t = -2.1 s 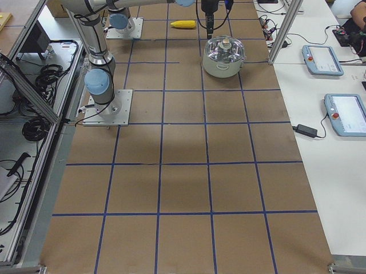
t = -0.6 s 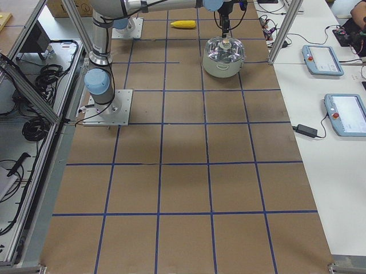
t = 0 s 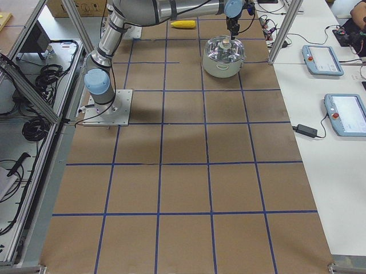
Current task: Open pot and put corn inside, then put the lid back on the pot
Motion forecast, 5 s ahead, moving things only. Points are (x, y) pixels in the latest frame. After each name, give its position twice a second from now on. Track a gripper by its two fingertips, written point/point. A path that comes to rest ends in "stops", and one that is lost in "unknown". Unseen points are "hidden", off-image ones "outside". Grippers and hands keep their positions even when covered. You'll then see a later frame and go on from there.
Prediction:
glass pot lid: (225, 49) (225, 49) (225, 49) (225, 49) (225, 48) (225, 48) (232, 51) (240, 55) (245, 60) (245, 67) (244, 75)
robot's left gripper: outside outside outside outside outside outside outside outside (190, 5)/(189, 12) (189, 15)/(188, 22) (189, 21)/(188, 26)
robot's right gripper: (229, 29)/(233, 39) (226, 34)/(230, 42) (224, 37)/(227, 46) (224, 38)/(227, 46) (225, 40)/(227, 46) (226, 40)/(228, 45) (230, 33)/(232, 38) (242, 34)/(245, 40) (246, 52)/(248, 58) (246, 65)/(248, 71) (246, 67)/(247, 74)

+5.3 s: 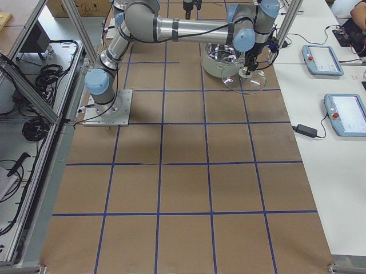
glass pot lid: (244, 78) (244, 78) (245, 78) (245, 78) (245, 78) (245, 78) (245, 78) (245, 77) (245, 72) (244, 66) (243, 61)
yellow corn cob: hidden hidden (208, 15) (211, 25) (216, 37) (221, 50) (223, 56) stops
robot's left gripper: (189, 21)/(189, 25) (194, 18)/(194, 20) (209, 14)/(209, 16) (224, 23)/(225, 25) (232, 37)/(232, 39) (232, 41)/(232, 45) (232, 34)/(233, 42) (224, 16)/(225, 24) outside/(208, 1) outside outside
robot's right gripper: (246, 68)/(248, 74) (247, 67)/(248, 74) (247, 67)/(248, 73) (247, 68)/(248, 74) (247, 68)/(248, 74) (247, 68)/(249, 75) (247, 67)/(249, 74) (247, 66)/(249, 73) (247, 65)/(249, 71) (247, 64)/(249, 70) (243, 51)/(245, 56)

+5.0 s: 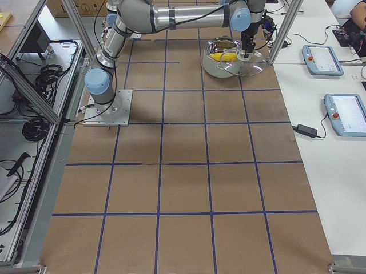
glass pot lid: (243, 61) (238, 54) (234, 49) (233, 49) (232, 49) (231, 49) (229, 49) stops
robot's right gripper: (244, 52)/(246, 57) (237, 40)/(239, 46) (235, 40)/(237, 45) (234, 40)/(236, 45) (233, 41)/(235, 46) (232, 41)/(234, 47) (231, 41)/(232, 46) stops

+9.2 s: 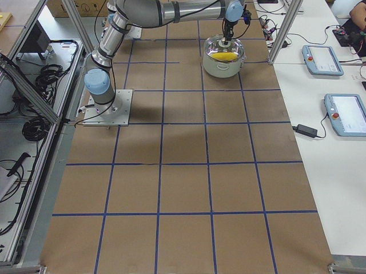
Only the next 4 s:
robot's right gripper: (224, 39)/(225, 44) (225, 39)/(226, 44) (226, 39)/(227, 45) (231, 34)/(233, 43) (233, 32)/(234, 42) (237, 32)/(239, 43) (226, 32)/(229, 43) (209, 32)/(211, 44) (201, 38)/(202, 50)

